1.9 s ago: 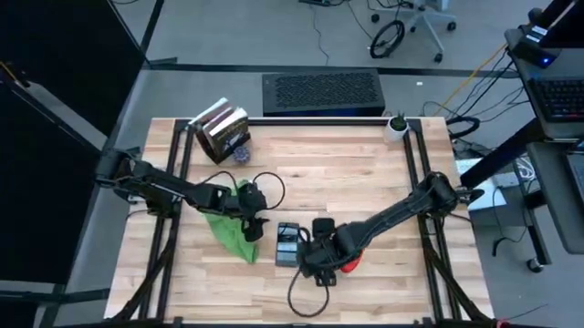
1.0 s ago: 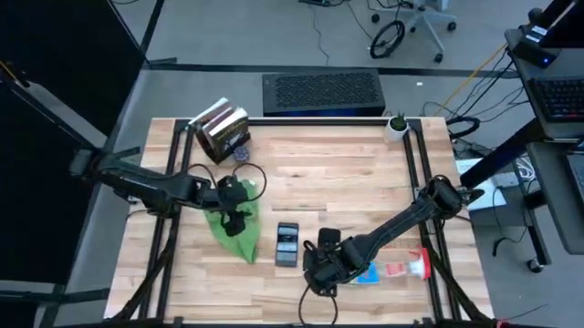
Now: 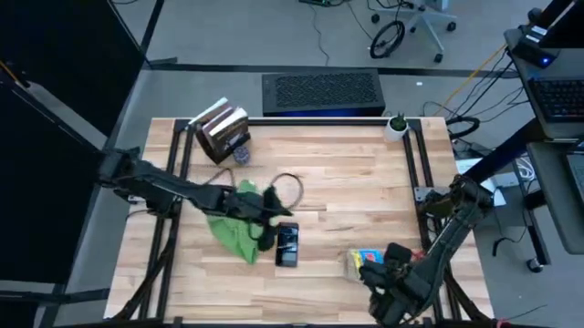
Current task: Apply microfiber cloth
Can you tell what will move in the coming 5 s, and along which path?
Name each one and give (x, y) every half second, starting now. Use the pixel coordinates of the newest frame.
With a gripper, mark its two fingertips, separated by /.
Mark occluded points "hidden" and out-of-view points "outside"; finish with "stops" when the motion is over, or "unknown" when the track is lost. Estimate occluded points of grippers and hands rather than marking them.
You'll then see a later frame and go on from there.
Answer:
spray bottle with red nozzle: (384, 265) (384, 265) (385, 264) (387, 262) (388, 261) (390, 260) (393, 260) (396, 260) (402, 264) stops
left gripper: (285, 234)/(293, 214) (336, 254)/(339, 238) (335, 253)/(338, 236) (335, 251)/(337, 234) (334, 250)/(336, 231) (346, 256)/(349, 237) (359, 262)/(363, 242) (369, 267)/(374, 247) (369, 265)/(375, 246) stops
right gripper: (362, 283)/(367, 261) (388, 289)/(397, 267) (387, 283)/(391, 261) (385, 278)/(385, 254) (384, 272)/(380, 248) (382, 271)/(383, 248) (380, 269)/(385, 248) (377, 266)/(386, 247) (371, 257)/(375, 237) (365, 247)/(364, 228) (373, 251)/(370, 232)

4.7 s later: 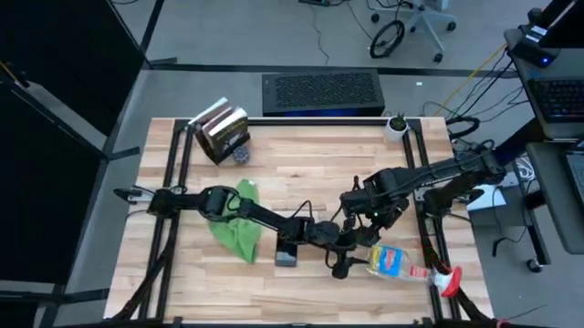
spray bottle with red nozzle: (411, 270) (400, 266) (389, 263) (383, 261) (380, 261) (375, 261) (356, 256) (344, 251) (341, 251) stops
left gripper: (370, 263)/(375, 244) (367, 261)/(372, 243) (365, 259)/(368, 243) (369, 258)/(373, 242) (378, 259)/(382, 242) (369, 263)/(373, 246) (346, 262)/(350, 243) (352, 257)/(356, 240) (361, 257)/(365, 241) (350, 259)/(355, 244) (348, 258)/(353, 244)
right gripper: (363, 243)/(360, 224) (379, 256)/(377, 237) (395, 268)/(395, 249) (404, 276)/(404, 256) (408, 280)/(408, 259) (409, 282)/(409, 260) (408, 287)/(412, 269) (406, 291)/(412, 276) stops

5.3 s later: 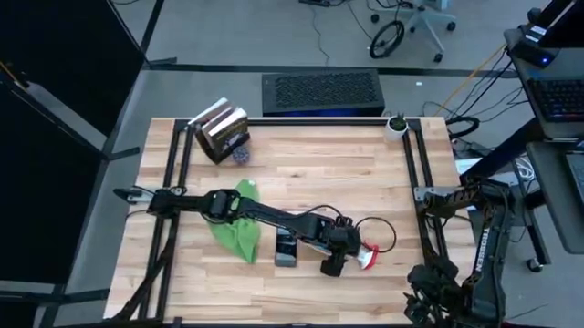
spray bottle with red nozzle: (337, 249) (344, 243) (373, 229) (380, 216) (372, 205) (371, 208) stops
left gripper: (345, 257)/(349, 243) (356, 251)/(359, 237) (386, 236)/(388, 222) (394, 221)/(391, 207) (383, 207)/(377, 196) (381, 208)/(374, 196) (382, 213)/(374, 195) (382, 216)/(374, 196) (378, 217)/(373, 196) (344, 218)/(344, 198) (290, 242)/(294, 223)
right gripper: (402, 292)/(410, 277) (400, 293)/(409, 277) (395, 295)/(404, 276) (392, 294)/(400, 275) (392, 291)/(400, 271) (392, 291)/(400, 271) (391, 291)/(400, 271) (392, 293)/(400, 273) (392, 293)/(400, 274) (387, 293)/(394, 272) (364, 294)/(369, 271)

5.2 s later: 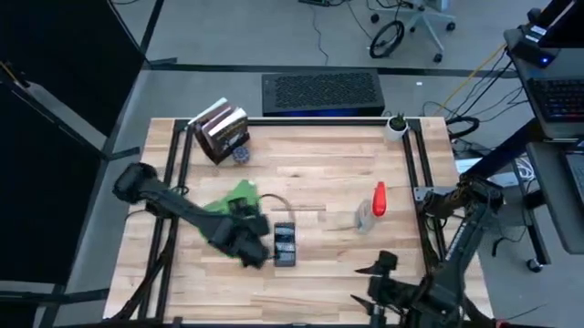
green microfiber cloth: (235, 221) (235, 221) (241, 231) (248, 243) (256, 255) (267, 254) (279, 252) (287, 257) (287, 257) (289, 259) (283, 268)
left gripper: (269, 258)/(275, 240) (243, 241)/(250, 225) (244, 241)/(250, 229) (250, 246)/(254, 238) (255, 251)/(258, 247) (268, 249)/(270, 246) (282, 247)/(283, 243) (292, 252)/(293, 249) (289, 251)/(290, 248) (290, 254)/(291, 250) (282, 261)/(283, 258)
right gripper: (350, 295)/(355, 271) (326, 282)/(330, 259) (312, 270)/(316, 249) (302, 257)/(304, 240) (291, 244)/(292, 231) (288, 241)/(289, 229) stops

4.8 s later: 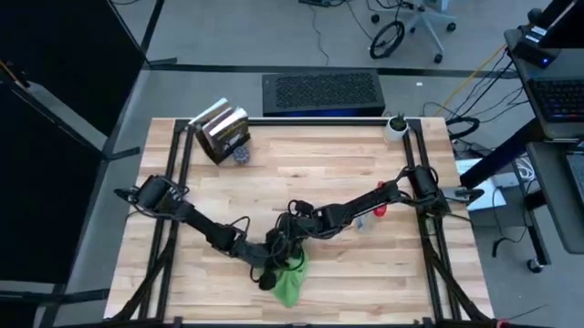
green microfiber cloth: (286, 272) (280, 261) (282, 271) (282, 279) (275, 279) (281, 266) (289, 261) (287, 258) (273, 266) (273, 264) (278, 260)
left gripper: (285, 265)/(286, 261) (278, 256)/(279, 252) (281, 266)/(282, 262) (280, 274)/(282, 270) (270, 272)/(271, 268) (277, 260)/(278, 256) (287, 251)/(288, 248) (285, 250)/(286, 246) (265, 259)/(266, 255) (266, 259)/(267, 256) (273, 258)/(274, 254)

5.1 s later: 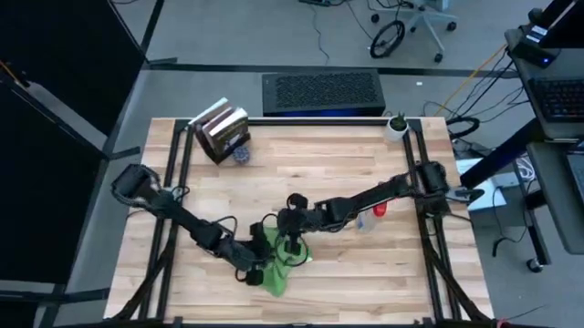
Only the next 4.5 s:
green microfiber cloth: (278, 260) (276, 243) (273, 226) (276, 225) (280, 228) (283, 225) (282, 218) (280, 217) (278, 225) (277, 214)
left gripper: (275, 258)/(276, 254) (272, 241)/(272, 238) (270, 225)/(269, 221) (274, 230)/(274, 226) (280, 237)/(280, 233) (285, 233)/(285, 229) (283, 226)/(283, 222) (279, 225)/(279, 221) (277, 234)/(277, 231) (276, 222)/(276, 218)
right gripper: (284, 234)/(285, 222) (280, 248)/(281, 236) (276, 262)/(277, 250) stops

